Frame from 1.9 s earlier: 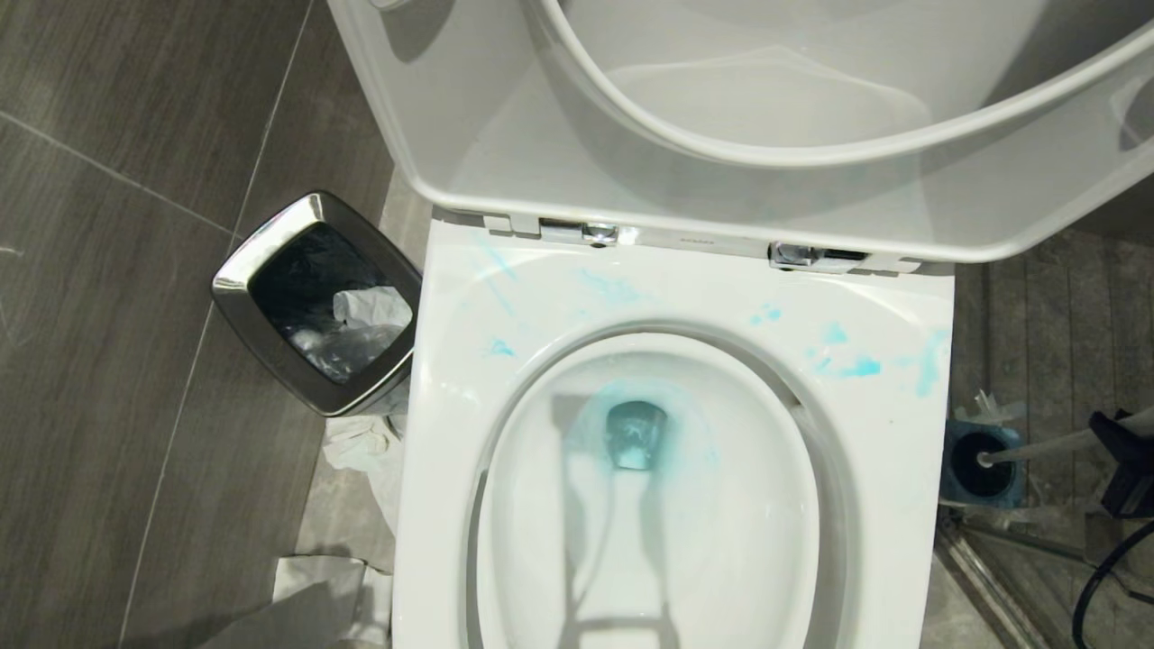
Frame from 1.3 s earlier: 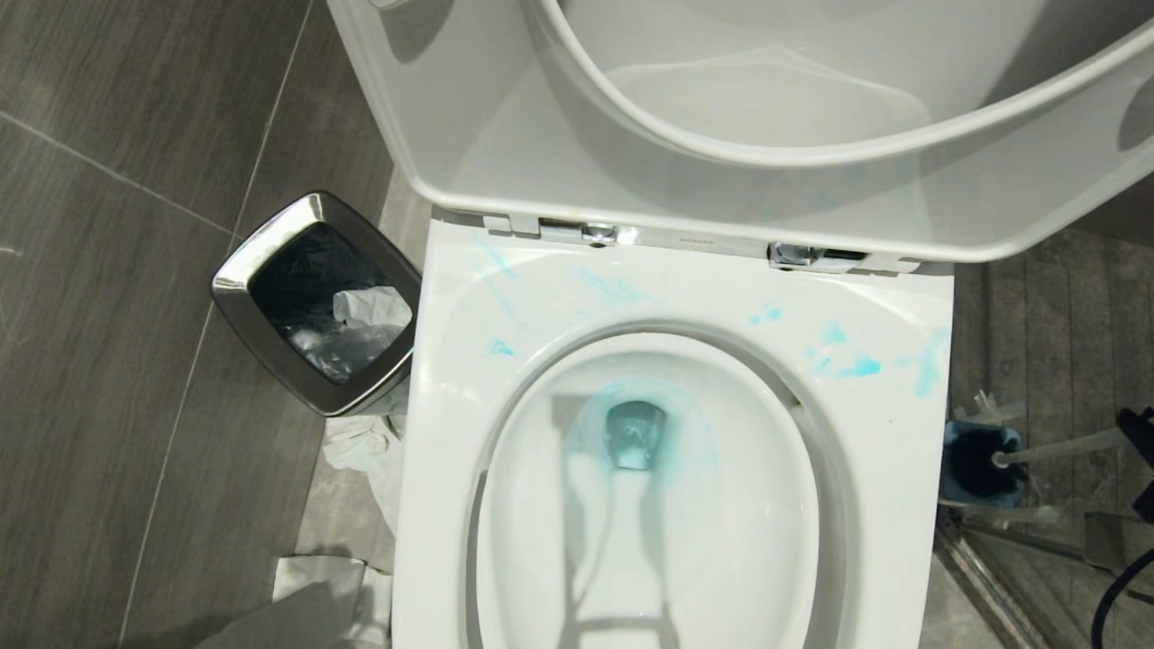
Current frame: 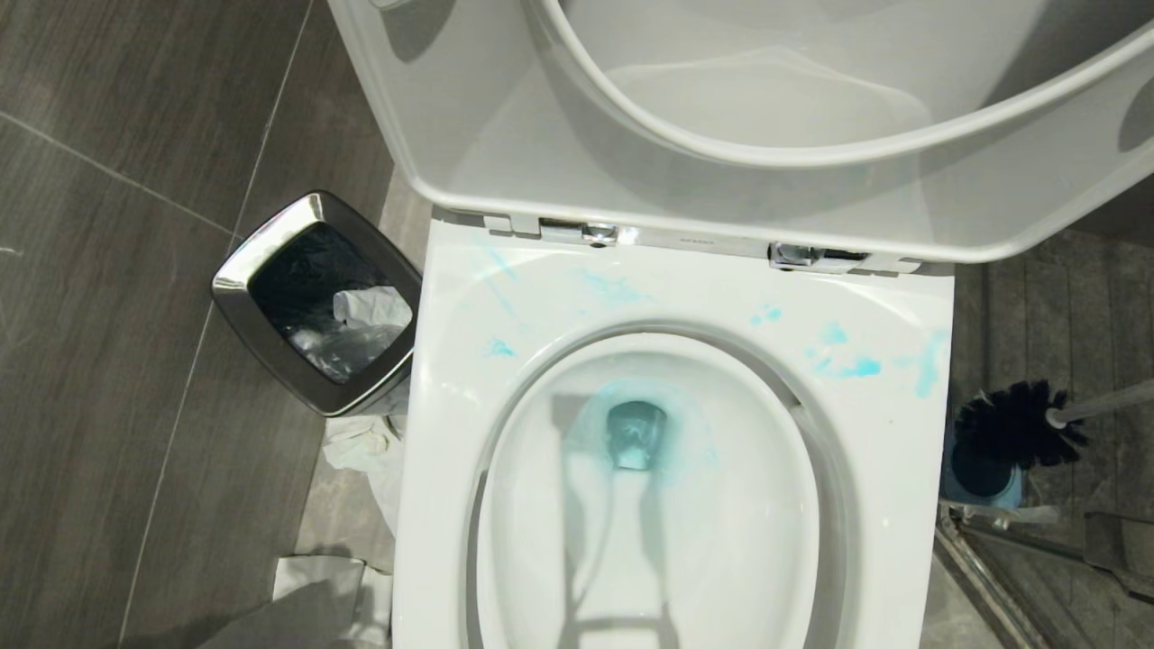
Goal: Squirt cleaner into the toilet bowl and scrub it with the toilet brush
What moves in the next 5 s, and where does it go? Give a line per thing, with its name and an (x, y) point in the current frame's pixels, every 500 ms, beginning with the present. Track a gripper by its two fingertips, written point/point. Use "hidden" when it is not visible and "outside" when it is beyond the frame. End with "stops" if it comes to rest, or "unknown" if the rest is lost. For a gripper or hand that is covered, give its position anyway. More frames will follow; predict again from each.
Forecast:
toilet brush with white handle and black bristles: (1087, 407) (1110, 372) (1127, 346) (1127, 348) (1127, 350) (1090, 310) (1004, 247) (901, 237) (811, 336) (726, 411) (654, 431)
robot's right gripper: outside outside outside outside outside outside (1121, 122)/(1140, 122) (894, 203)/(912, 201) (806, 322)/(823, 319) (722, 384)/(737, 381) (649, 403)/(662, 400)

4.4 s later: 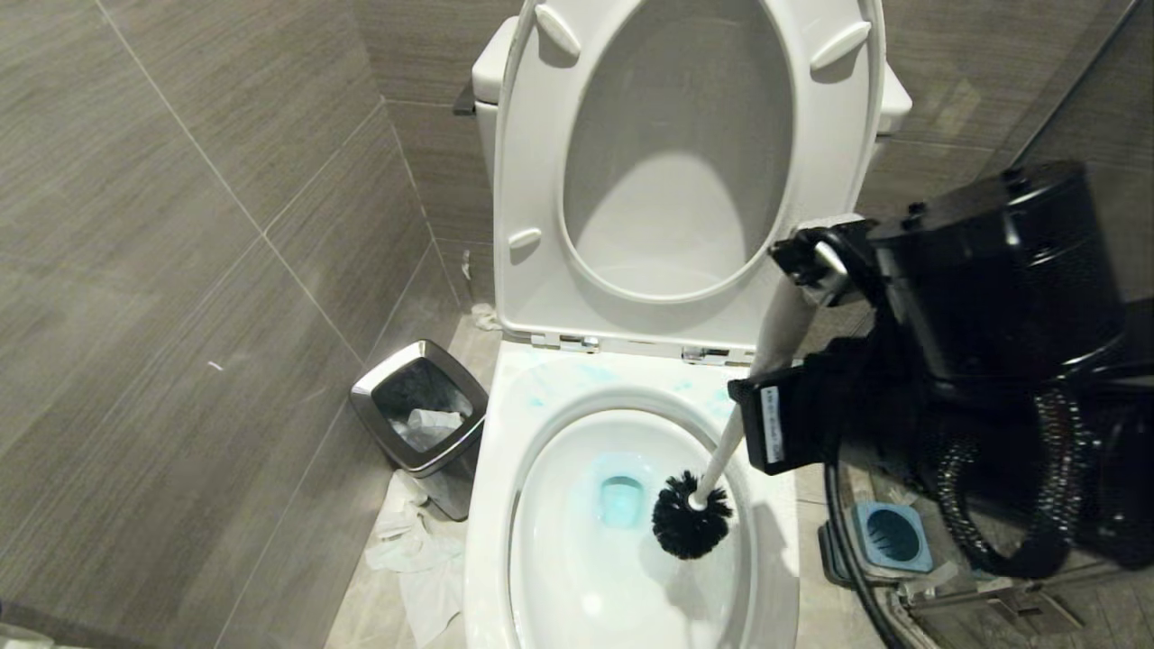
toilet brush with white handle and black bristles: (743, 406) (658, 431) (660, 419) (666, 409) (642, 430) (665, 405) (653, 417) (641, 432) (685, 368) (729, 328) (695, 350)
robot's right gripper: (741, 383)/(756, 379) (655, 396)/(669, 393) (649, 420)/(660, 418) (669, 375)/(682, 373) (635, 401)/(647, 399) (659, 365)/(672, 363) (645, 383)/(657, 381) (629, 411)/(641, 408) (679, 345)/(693, 343) (719, 307)/(736, 304) (685, 347)/(701, 345)

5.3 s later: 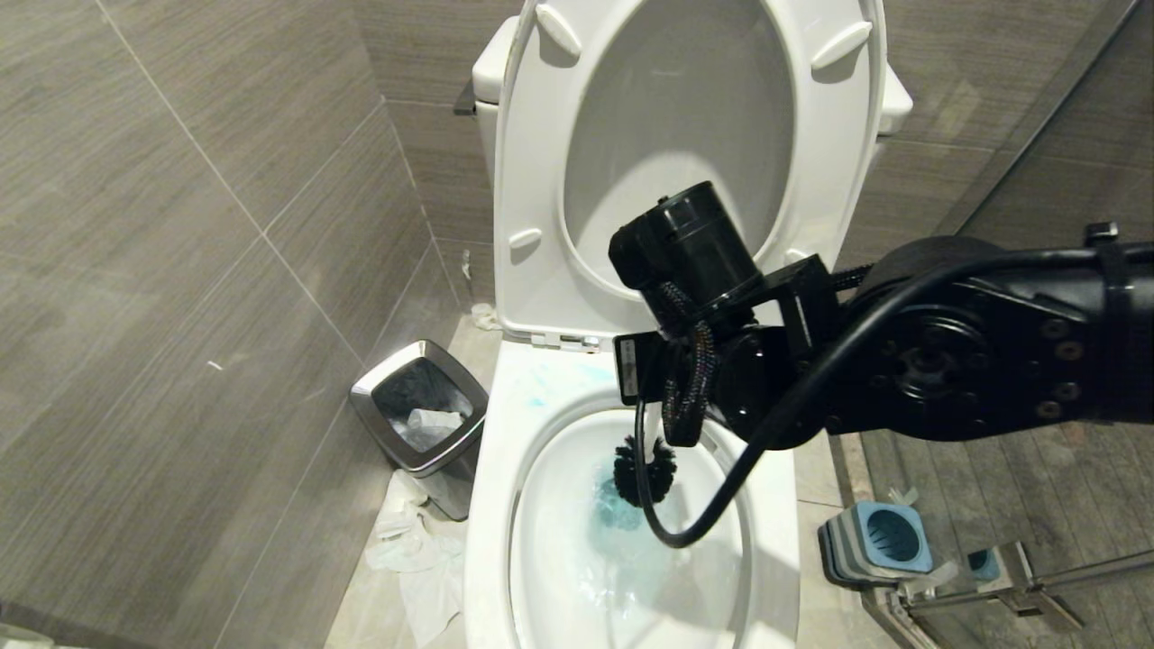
toilet brush with white handle and black bristles: (667, 370) (617, 392) (562, 425) (592, 442) (660, 426) (646, 404) (626, 458) (660, 490) (684, 453) (613, 442) (601, 412)
robot's right gripper: (657, 350)/(672, 348) (622, 336)/(634, 335) (554, 385)/(568, 382) (619, 462)/(633, 458) (708, 427)/(723, 424) (645, 365)/(659, 363) (566, 432)/(581, 427) (677, 496)/(693, 488) (686, 442)/(702, 437) (599, 403)/(612, 400) (591, 369)/(603, 365)

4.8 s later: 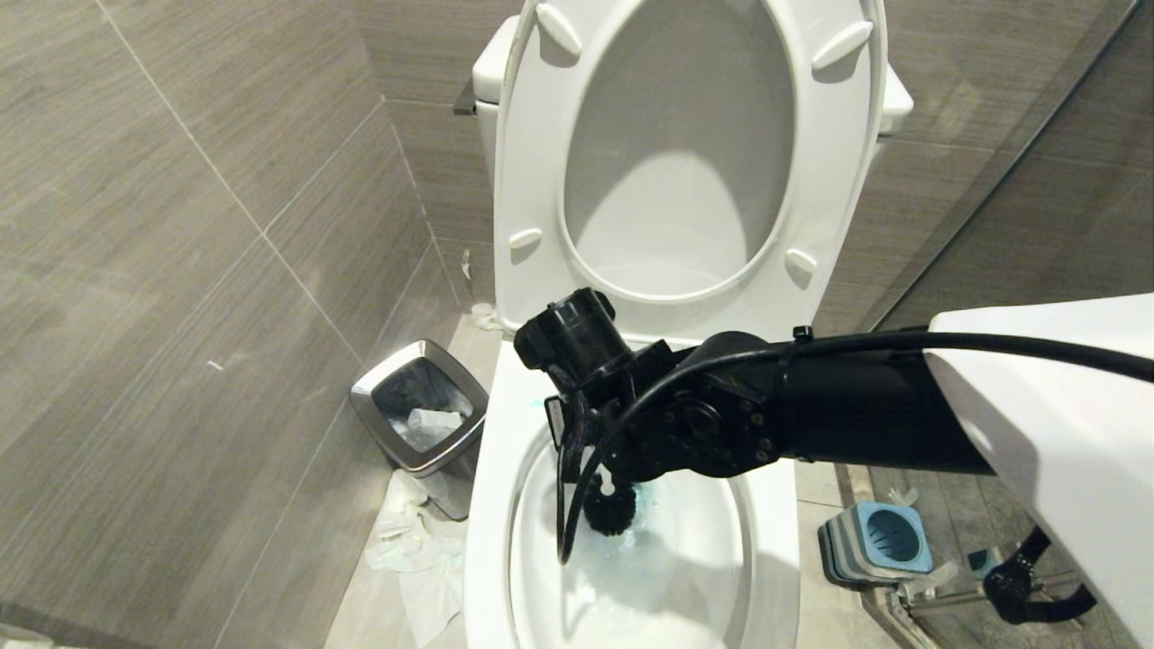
toilet brush with white handle and black bristles: (593, 433) (612, 382) (602, 427) (591, 471) (592, 400) (667, 374) (723, 385) (842, 256) (932, 270) (1008, 321) (989, 407)
robot's right gripper: (591, 398)/(603, 395) (609, 350)/(621, 347) (612, 407)/(623, 404) (599, 457)/(612, 452) (587, 379)/(600, 375) (655, 363)/(668, 359) (708, 392)/(724, 387) (816, 270)/(832, 269) (965, 231)/(983, 231) (1022, 296)/(1040, 297) (998, 389)/(1012, 390)

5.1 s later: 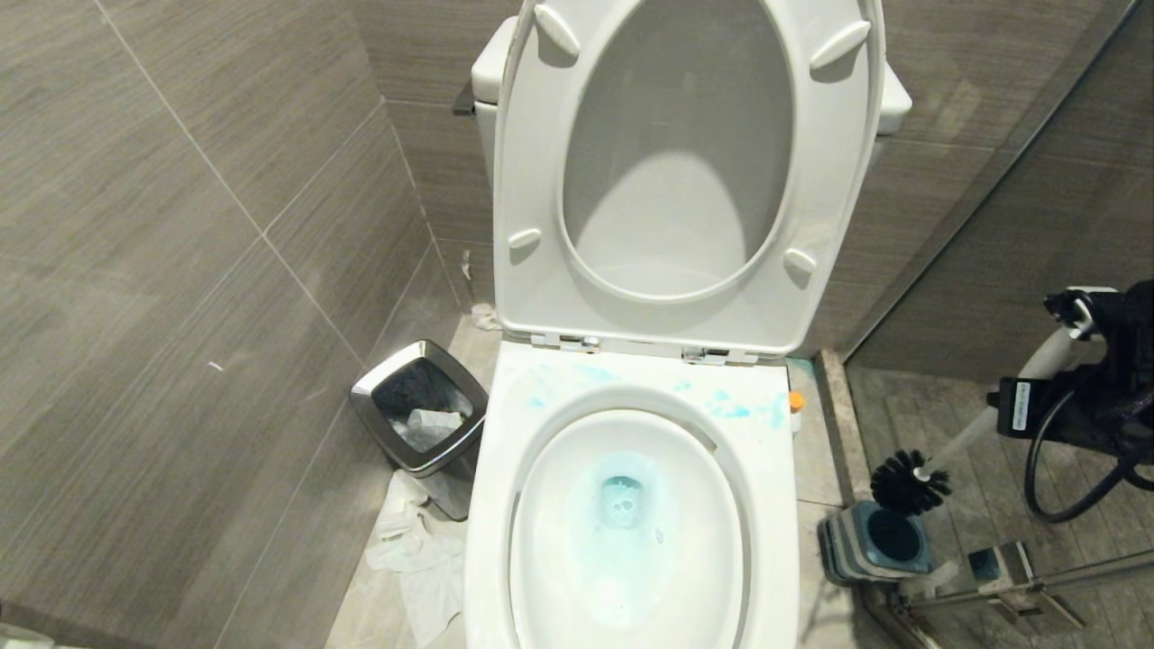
toilet brush with white handle and black bristles: (986, 418) (981, 454) (970, 487) (962, 494) (952, 503) stops
robot's right gripper: (995, 395)/(1009, 396) (995, 427)/(1008, 429) (996, 457)/(1008, 459) (982, 470)/(993, 472) (961, 474)/(1006, 481) (958, 490)/(1027, 491) (1000, 454)/(1041, 449) (1060, 455)/(1061, 454) (1110, 506)/(1112, 505) outside outside

